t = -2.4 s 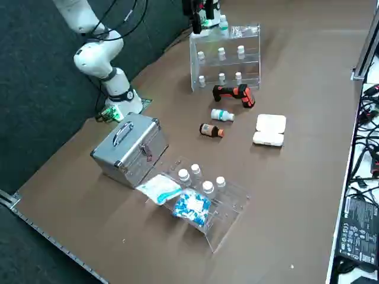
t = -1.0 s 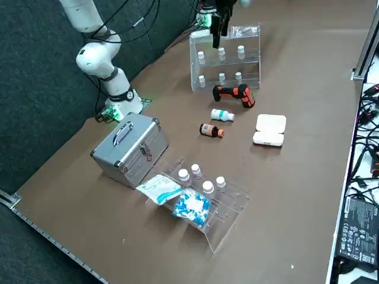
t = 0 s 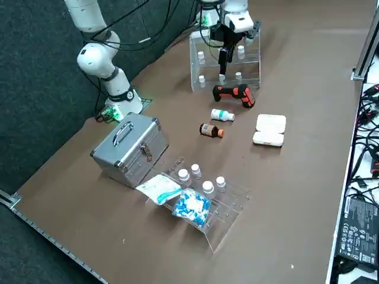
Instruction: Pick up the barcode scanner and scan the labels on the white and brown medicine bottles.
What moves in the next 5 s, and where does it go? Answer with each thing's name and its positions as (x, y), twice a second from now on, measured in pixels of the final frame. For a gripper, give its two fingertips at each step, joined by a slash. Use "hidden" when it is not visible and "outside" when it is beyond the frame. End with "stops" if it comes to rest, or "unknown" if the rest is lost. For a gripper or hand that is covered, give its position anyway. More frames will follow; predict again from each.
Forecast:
red and black barcode scanner: (235, 95) (235, 95) (235, 95) (235, 95) (235, 95) (235, 95) (234, 93) (232, 87) (221, 87) (209, 89) (202, 91)
gripper: (223, 75)/(229, 64) (225, 87)/(231, 76) (225, 94)/(232, 83) (226, 97)/(233, 86) (228, 98)/(234, 88) (227, 100)/(233, 90) (228, 99)/(232, 94) (227, 93)/(231, 88) (214, 87)/(218, 82) (203, 94)/(207, 89) (196, 94)/(200, 89)

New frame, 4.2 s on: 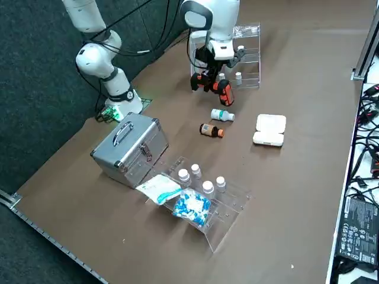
red and black barcode scanner: (213, 88) (205, 90) (202, 92) (200, 94) (196, 101) (192, 107) (194, 105) (196, 103) (211, 88) (223, 86) (231, 87)
gripper: (208, 90)/(213, 85) (198, 95)/(203, 90) (195, 94)/(200, 89) (196, 95)/(200, 90) (194, 99)/(199, 93) (186, 110)/(191, 104) (185, 113)/(189, 106) (186, 111)/(191, 105) (206, 91)/(210, 84) (220, 90)/(224, 84) (225, 92)/(229, 86)

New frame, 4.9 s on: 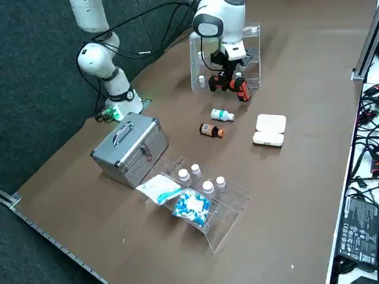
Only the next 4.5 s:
red and black barcode scanner: (231, 86) (231, 91) (230, 96) stops
gripper: (225, 91)/(228, 86) (224, 96)/(228, 91) (224, 99)/(227, 94) (224, 100)/(227, 95) (224, 100)/(228, 95) (227, 99)/(234, 88) (230, 87)/(238, 76) (230, 72)/(240, 59) (229, 54)/(241, 42) (219, 58)/(230, 45)

